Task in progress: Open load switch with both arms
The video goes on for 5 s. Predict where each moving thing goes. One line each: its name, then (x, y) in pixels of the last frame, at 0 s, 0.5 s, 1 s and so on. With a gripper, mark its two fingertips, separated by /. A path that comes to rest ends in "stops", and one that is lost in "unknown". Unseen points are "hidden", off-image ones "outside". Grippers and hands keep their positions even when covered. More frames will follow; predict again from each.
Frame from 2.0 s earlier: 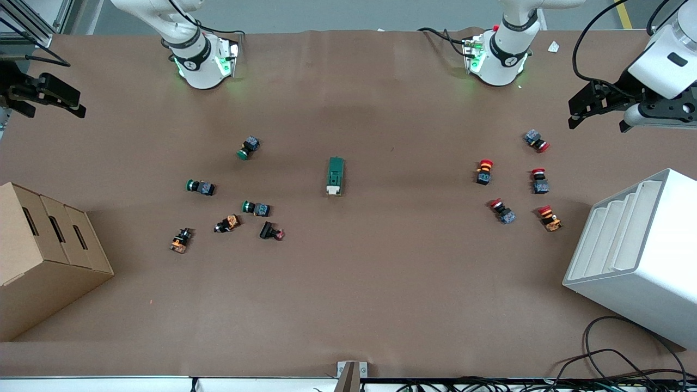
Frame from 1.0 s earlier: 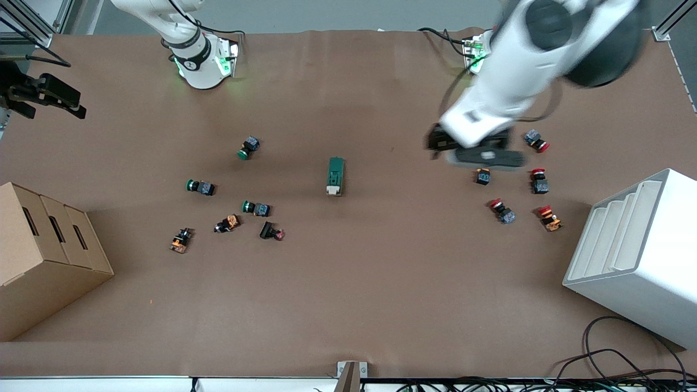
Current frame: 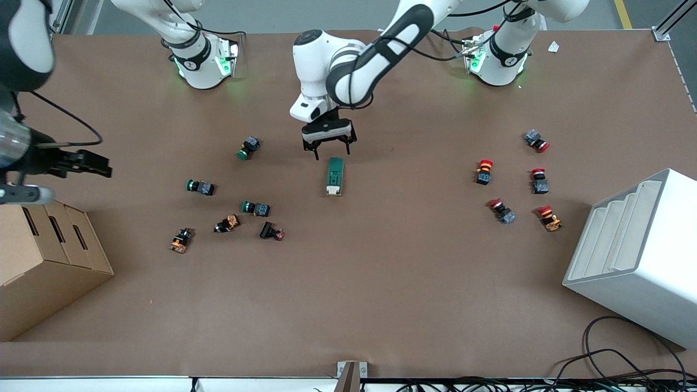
robot's right gripper: (68, 173)/(109, 173) (151, 177)/(187, 187) (212, 182)/(242, 199) (246, 183)/(270, 204) (291, 169)/(305, 196) (314, 175)/(322, 202) (325, 167)/(333, 194) (325, 152)/(333, 179) (323, 142)/(333, 169) (323, 136)/(332, 163) (319, 135)/(330, 161)

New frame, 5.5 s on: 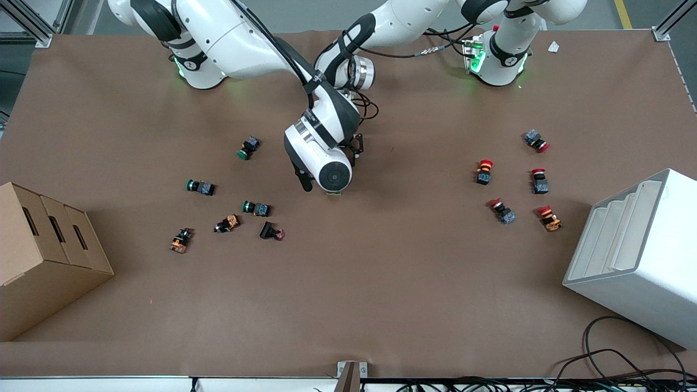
robot's left gripper: (327, 166)/(353, 167) (327, 167)/(353, 168) (322, 166)/(348, 163) (316, 174)/(345, 166) (356, 203)/(391, 192) (441, 213)/(480, 203) (508, 201)/(553, 198) (562, 160)/(608, 162) (569, 123)/(616, 125) stops
robot's right gripper: (320, 136)/(330, 161) (310, 148)/(327, 172) (250, 170)/(278, 188) (151, 197)/(189, 200) (78, 213)/(119, 209) (61, 216)/(103, 212) (58, 220)/(101, 215) (53, 205)/(97, 200) (20, 150)/(69, 146) (15, 138)/(64, 135) (17, 147)/(63, 149)

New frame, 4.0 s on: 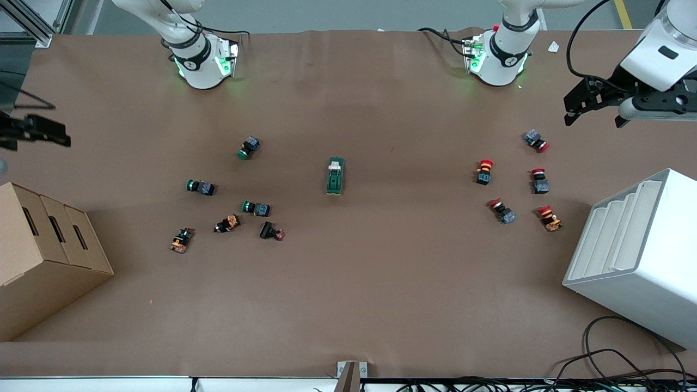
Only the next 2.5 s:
robot's right gripper: (19, 146)/(68, 142) (14, 138)/(63, 136) (17, 148)/(63, 150) (12, 149)/(58, 153) (17, 148)/(61, 152) (10, 137)/(56, 139)

